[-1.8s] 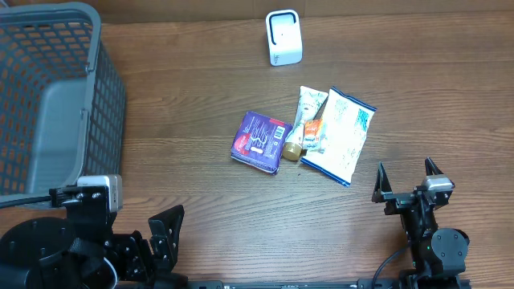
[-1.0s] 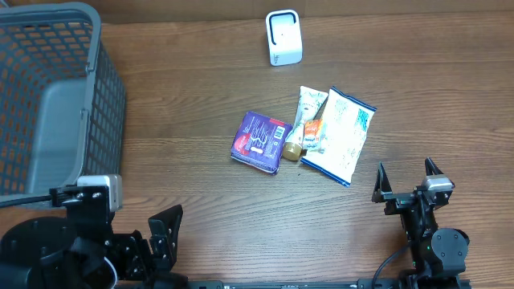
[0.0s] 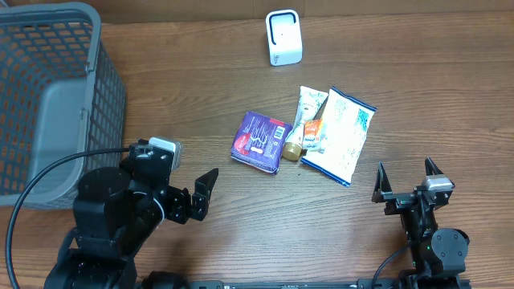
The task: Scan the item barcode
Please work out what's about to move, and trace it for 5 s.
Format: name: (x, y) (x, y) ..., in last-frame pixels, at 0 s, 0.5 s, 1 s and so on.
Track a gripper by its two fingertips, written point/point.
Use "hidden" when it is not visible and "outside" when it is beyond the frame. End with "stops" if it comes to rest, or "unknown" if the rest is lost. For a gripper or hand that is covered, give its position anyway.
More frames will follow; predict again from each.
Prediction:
small orange packet: (314, 135) (314, 135) (314, 135) (314, 135) (314, 135) (314, 135) (314, 135) (314, 135) (314, 135) (311, 136) (321, 143)
white and yellow snack bag: (341, 136) (341, 136) (341, 136) (341, 136) (341, 136) (341, 136) (341, 136) (341, 136) (341, 136) (329, 136) (385, 129)
robot's left gripper: (165, 156)/(212, 171) (164, 143)/(213, 160) (165, 141)/(213, 158) (178, 142)/(223, 156) (179, 126)/(222, 134) (182, 138)/(224, 135) (184, 143)/(226, 136) (188, 144)/(229, 136) stops
robot's right gripper: (380, 164)/(425, 160) (380, 164)/(425, 160) (380, 164)/(425, 160) (377, 162)/(422, 154) (368, 172)/(407, 149) (351, 125)/(377, 128) (348, 136)/(376, 154) (347, 135)/(371, 150) (343, 139)/(362, 152) (339, 148)/(339, 148) (394, 133)/(394, 133)

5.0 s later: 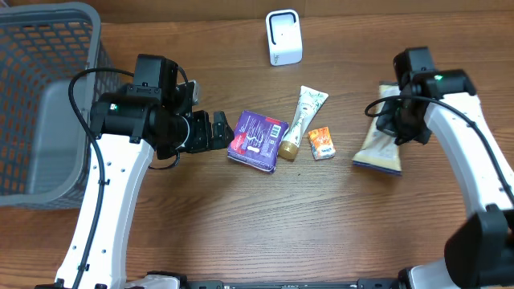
small orange packet: (321, 143) (321, 143) (321, 143) (310, 142) (308, 141) hidden hidden hidden hidden (337, 151) (337, 151)
white and yellow snack bag: (385, 129) (371, 142) (357, 156) (329, 155) (315, 142) (307, 136) (305, 135) (305, 135) (332, 136) (362, 138) (364, 136)
robot's left gripper: (189, 146)/(229, 138) (189, 146)/(229, 137) (189, 144)/(229, 136) (191, 144)/(231, 136) (238, 153)/(275, 152) (239, 158)/(275, 157) stops
robot's right gripper: (394, 133)/(394, 133) (408, 144)/(408, 144) (367, 158)/(372, 158) (339, 155)/(339, 155) (317, 135)/(318, 135) (278, 126)/(290, 129) (309, 109)/(347, 120) (308, 133)/(340, 144) (318, 145)/(319, 145) (371, 134)/(378, 136) (377, 136)/(383, 138)

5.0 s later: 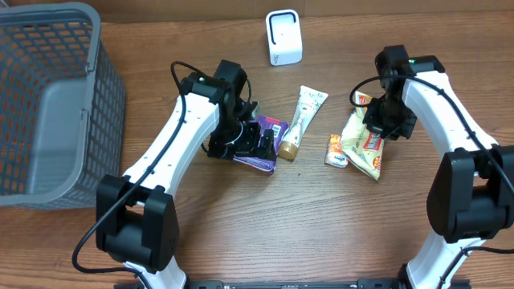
purple packet: (258, 141) (258, 141) (258, 141) (257, 142) (255, 143) (253, 144) (266, 143) (279, 143) (284, 143) (280, 144) (270, 146)
small orange packet: (337, 151) (337, 151) (337, 151) (337, 151) (337, 151) (337, 152) (335, 156) (333, 160) (332, 162) stops
white and yellow snack bag: (364, 136) (364, 136) (364, 136) (364, 136) (364, 136) (365, 141) (366, 145) (366, 149) (365, 150) (366, 149) (373, 148)
robot's left gripper: (235, 158)/(271, 159) (228, 152)/(266, 152) (218, 145)/(255, 141) (219, 152)/(254, 146) (214, 155)/(250, 147) (213, 157)/(249, 149) (243, 159)/(276, 156) (263, 161)/(296, 164) (247, 136)/(285, 135) (286, 144)/(324, 147) (296, 158)/(332, 161)
robot's right gripper: (377, 136)/(383, 138) (361, 140)/(362, 141) (336, 125)/(340, 126) (325, 133)/(325, 133) (378, 132)/(382, 133) (363, 145)/(363, 145) (358, 141)/(362, 143) (381, 145)/(385, 147) (373, 149)/(377, 151) (384, 153)/(384, 153) (394, 147)/(394, 147)

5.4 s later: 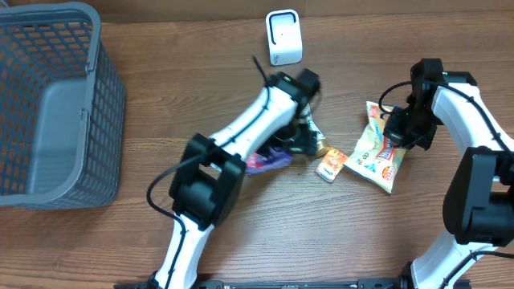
purple packet: (262, 148) (251, 142) (239, 136) stops
small orange packet: (332, 165) (325, 167) (318, 169) stops
white and yellow snack bag: (378, 147) (373, 142) (367, 137) (366, 138) (365, 139) (366, 143) (372, 155) (372, 156) (374, 161) (374, 162) (369, 152)
robot's left gripper: (270, 156)/(307, 158) (250, 119)/(289, 117) stops
robot's right gripper: (393, 146)/(393, 146) (373, 142)/(373, 142) (368, 121)/(377, 124) (362, 135)/(362, 135) (377, 120)/(377, 120) (370, 149)/(370, 149) (370, 129)/(370, 129) (362, 128)/(362, 128) (375, 116)/(376, 117) (385, 155)/(386, 155) (370, 175)/(370, 175)

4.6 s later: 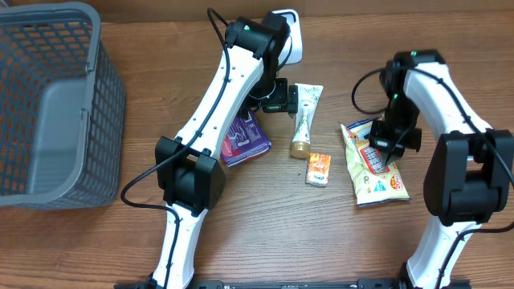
white and yellow snack bag: (374, 162) (367, 150) (360, 137) (359, 135) (355, 133) (342, 118) (343, 78) (320, 59) (298, 41) (293, 25) (360, 24)
robot's left gripper: (250, 118)/(290, 116) (250, 118)/(290, 116) (250, 118)/(290, 116) (248, 118)/(288, 115) (235, 117)/(274, 112) (225, 115)/(264, 108) (205, 112)/(244, 104) (201, 111)/(240, 105) stops
robot's right gripper: (385, 165)/(385, 165) (365, 166)/(365, 166) (353, 133)/(372, 141) (360, 124)/(394, 134) (354, 131)/(374, 137) (351, 131)/(352, 131) (358, 63)/(358, 63) (300, 20)/(300, 20) (301, 19)/(301, 19) (296, 28)/(296, 28) (335, 35)/(335, 35)

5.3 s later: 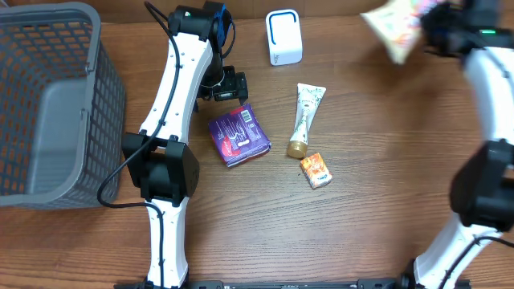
white tube with gold cap: (304, 119) (304, 119) (304, 119) (304, 119) (304, 119) (304, 118) (302, 113) (301, 109) (298, 92) (289, 27) (275, 34)
white and yellow snack bag: (399, 22) (512, 96) hidden hidden hidden hidden hidden hidden hidden hidden hidden
robot's right gripper: (427, 25)/(427, 25) outside outside outside (382, 75)/(402, 95) (303, 95)/(328, 102) (297, 114)/(316, 120) (305, 123)/(308, 124) (300, 102)/(303, 102) (288, 25)/(290, 25) (278, 41)/(280, 41)

